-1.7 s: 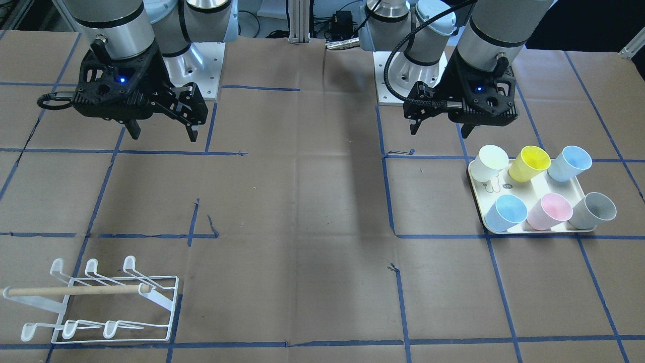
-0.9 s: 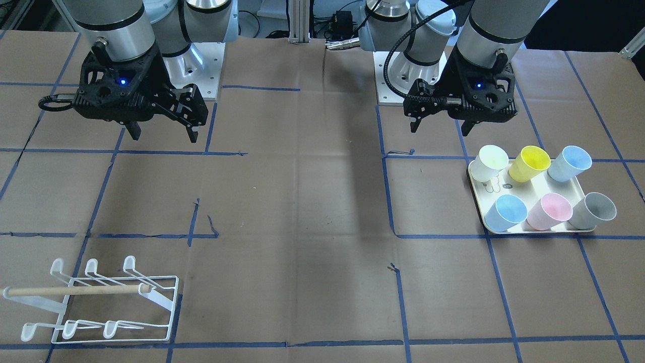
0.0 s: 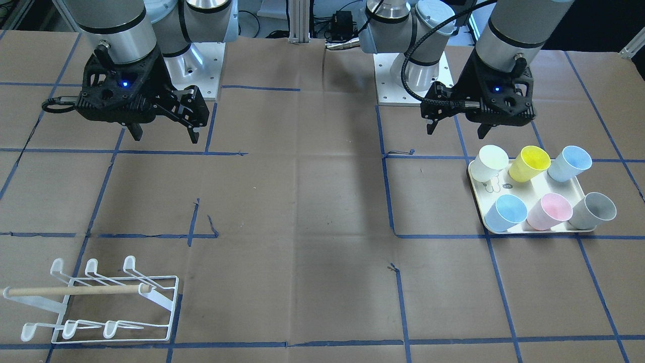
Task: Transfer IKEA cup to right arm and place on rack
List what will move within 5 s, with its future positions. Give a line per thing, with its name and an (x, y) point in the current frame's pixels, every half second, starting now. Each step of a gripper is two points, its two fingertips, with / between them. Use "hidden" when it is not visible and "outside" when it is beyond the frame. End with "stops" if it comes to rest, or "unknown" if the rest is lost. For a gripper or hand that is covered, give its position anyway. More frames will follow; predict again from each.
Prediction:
light blue cup: (506, 213) (506, 213) (506, 213) (506, 213) (506, 213) (506, 213) (506, 213) (514, 214) (521, 218) (521, 233) (520, 248)
robot's left gripper: (478, 136)/(432, 132) (537, 143)/(493, 140) (552, 161)/(510, 158) (531, 188)/(494, 187) (516, 202)/(481, 201) (507, 199)/(473, 198) (508, 199)/(476, 198) (499, 203)/(493, 202) (516, 209)/(515, 209) (550, 203)/(549, 203) (537, 217)/(536, 216)
robot's right gripper: (195, 140)/(144, 138) (195, 140)/(144, 138) (195, 140)/(143, 138) (194, 140)/(143, 138) (194, 140)/(143, 138) (194, 140)/(143, 138) (194, 140)/(143, 138) (195, 140)/(144, 138) (195, 140)/(144, 138) (198, 147)/(147, 145) (224, 178)/(180, 178)

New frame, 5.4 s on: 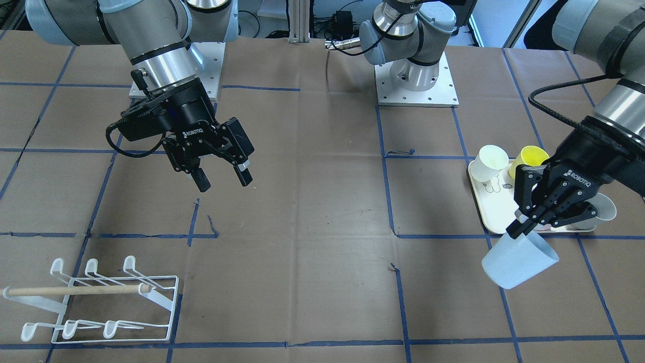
light blue cup: (520, 260) (452, 235) (384, 210) (339, 193) (331, 188) (323, 183) (322, 179) stops
robot's left gripper: (511, 236)/(510, 235) (449, 237)/(448, 237) (382, 200)/(381, 199) (335, 163)/(334, 162) (329, 162)/(328, 161) (326, 161)/(325, 161) (324, 159)/(324, 158) (322, 154)/(322, 153) stops
robot's right gripper: (247, 183)/(209, 189) (250, 173)/(232, 182) (237, 167)/(241, 180) (226, 165)/(236, 183) (239, 182)/(248, 192) (264, 180)/(272, 186) (283, 181)/(288, 187) (300, 188)/(304, 193) (304, 190)/(307, 195) (307, 193)/(309, 197) (310, 195)/(311, 199)

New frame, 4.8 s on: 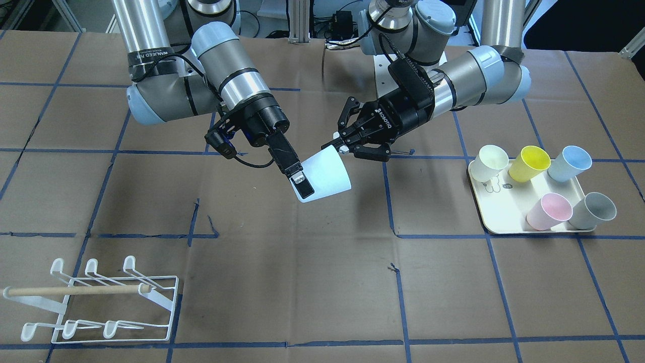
light blue cup: (322, 175) (323, 175) (311, 184) (292, 196) (224, 229) (155, 265) (115, 297) (85, 328) (96, 325) (108, 329) (119, 333)
robot's left gripper: (323, 154)/(322, 153) (326, 157)/(322, 151) (344, 168)/(320, 132) (389, 183)/(356, 144) (453, 225)/(408, 196) (467, 254)/(416, 236) (463, 208)/(412, 201) (471, 143)/(421, 140) (486, 133)/(438, 132) (518, 125)/(476, 122) (527, 125)/(491, 123)
robot's right gripper: (309, 195)/(311, 198) (311, 196)/(312, 200) (310, 197)/(311, 200) (280, 215)/(280, 221) (214, 244)/(205, 252) (158, 274)/(127, 280) (112, 324)/(69, 328) (90, 345)/(48, 347) (102, 343)/(63, 345) (107, 339)/(56, 341) (110, 335)/(52, 338)

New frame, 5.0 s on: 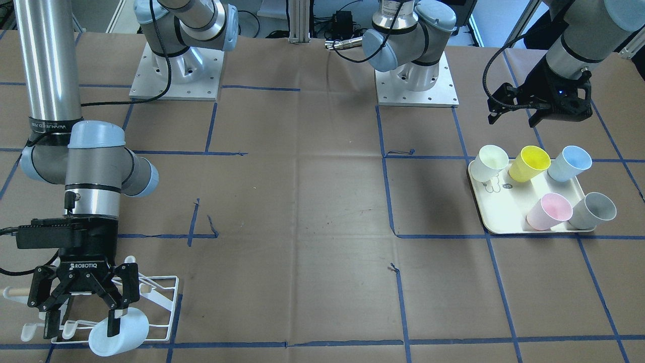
white cup: (490, 163) (490, 163) (490, 163) (490, 163) (493, 165) (498, 166) (508, 175) (525, 191) (542, 207) (532, 230) (499, 253)
robot's left gripper: (527, 125)/(490, 122) (519, 137)/(484, 135) (503, 152)/(471, 150) (494, 158)/(463, 156) (496, 161)/(467, 159) (484, 162)/(480, 162) (503, 164)/(502, 164) (552, 154)/(551, 154) (559, 178)/(558, 178) (529, 209)/(528, 208) (490, 229)/(488, 228)
robot's right gripper: (110, 335)/(52, 338) (106, 321)/(43, 325) (129, 265)/(72, 276) (163, 194)/(126, 218) (194, 166)/(183, 197) (190, 163)/(202, 192) (189, 166)/(203, 192) (190, 167)/(205, 192) (203, 163)/(216, 189) (222, 157)/(236, 182) (230, 158)/(243, 179)

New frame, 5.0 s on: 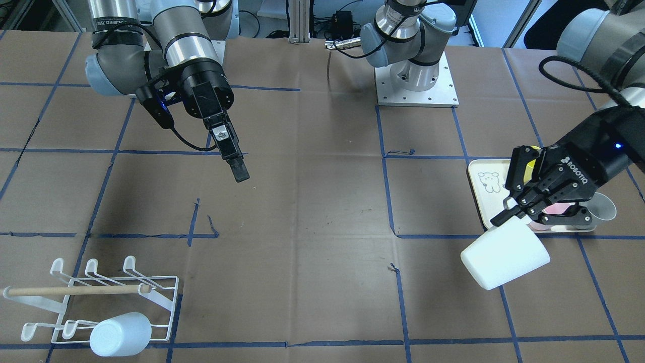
white cup: (505, 254) (442, 239) (380, 223) (338, 211) (331, 203) stops
robot's left gripper: (496, 226)/(494, 224) (427, 239)/(426, 238) (375, 214)/(374, 213) (333, 187)/(332, 185) (328, 181)/(328, 179) stops
robot's right gripper: (230, 158)/(243, 179) (231, 162)/(244, 181) (232, 173)/(244, 189) (237, 189)/(248, 201) (249, 198)/(258, 207) (269, 210)/(274, 215) (280, 214)/(285, 217) (293, 217)/(297, 219) (304, 214)/(306, 216) (317, 214)/(317, 216) (321, 217)/(320, 219)

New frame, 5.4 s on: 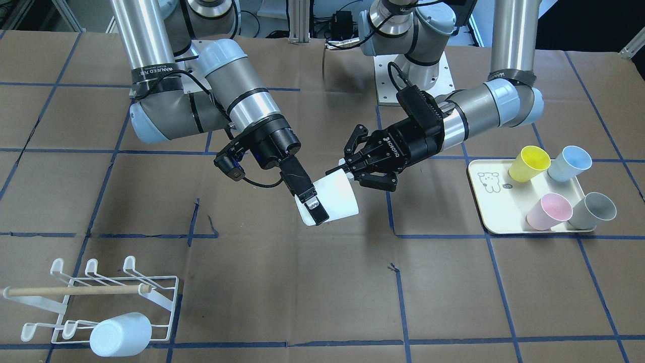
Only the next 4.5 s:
white cup: (329, 200) (328, 198) (328, 196) (327, 194) (308, 203) (258, 225) (184, 253) (123, 277) (70, 299) (17, 322)
robot's left gripper: (327, 179)/(327, 178) (327, 179)/(327, 178) (329, 182)/(326, 176) (350, 196)/(329, 158) (415, 208)/(381, 166) (476, 246)/(433, 208) (513, 308)/(460, 279) (498, 280)/(442, 263) (470, 184)/(417, 177) (465, 142)/(415, 137)
robot's right gripper: (322, 220)/(321, 221) (323, 221)/(322, 222) (323, 220)/(322, 221) (324, 220)/(322, 221) (313, 227)/(313, 228) (247, 256)/(246, 259) (177, 281)/(164, 288) (115, 297)/(85, 305) (50, 313)/(10, 318) outside

